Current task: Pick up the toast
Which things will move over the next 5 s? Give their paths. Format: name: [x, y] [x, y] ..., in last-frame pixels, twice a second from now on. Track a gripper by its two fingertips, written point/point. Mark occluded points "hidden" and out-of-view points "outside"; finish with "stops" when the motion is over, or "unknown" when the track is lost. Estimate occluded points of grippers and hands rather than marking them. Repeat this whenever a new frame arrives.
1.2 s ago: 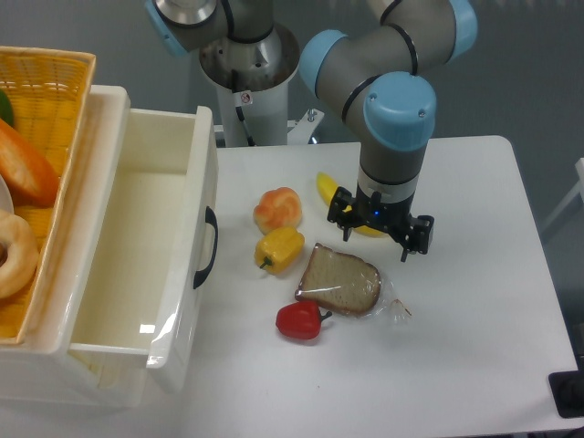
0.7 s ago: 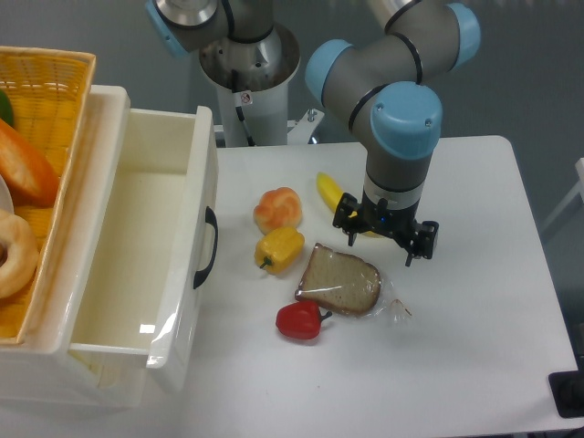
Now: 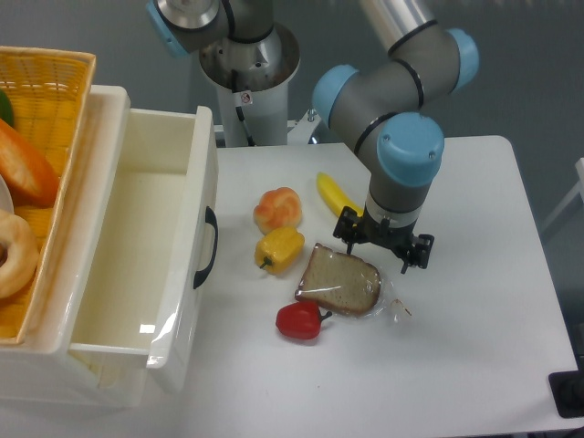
gripper: [402, 268]/[352, 250] [400, 278]/[352, 264] [406, 281]/[358, 278] [411, 278]/[365, 280] [401, 283]/[357, 286] [395, 284]/[351, 286] [391, 286]/[347, 288] [391, 286]/[347, 288] [391, 287]/[347, 288] [386, 289]/[348, 290] [383, 291]/[351, 290]

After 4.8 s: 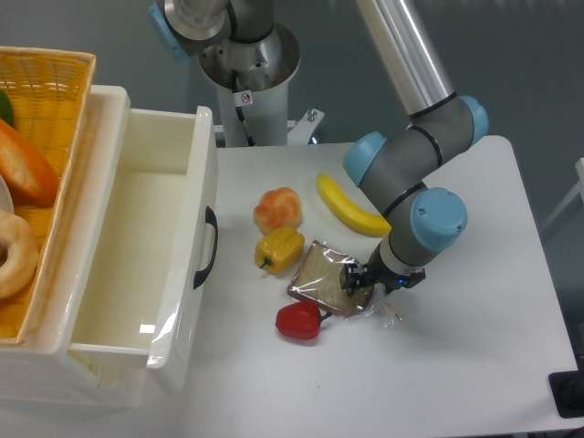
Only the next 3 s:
plastic-wrapped toast slice: [332, 280] [329, 277] [329, 278] [344, 291] [357, 278] [370, 264] [377, 256]
gripper: [385, 290]/[349, 291] [373, 292]/[360, 292] [366, 291]/[366, 291] [381, 292]/[381, 292] [392, 284]/[392, 284] [410, 269]/[410, 269] unknown

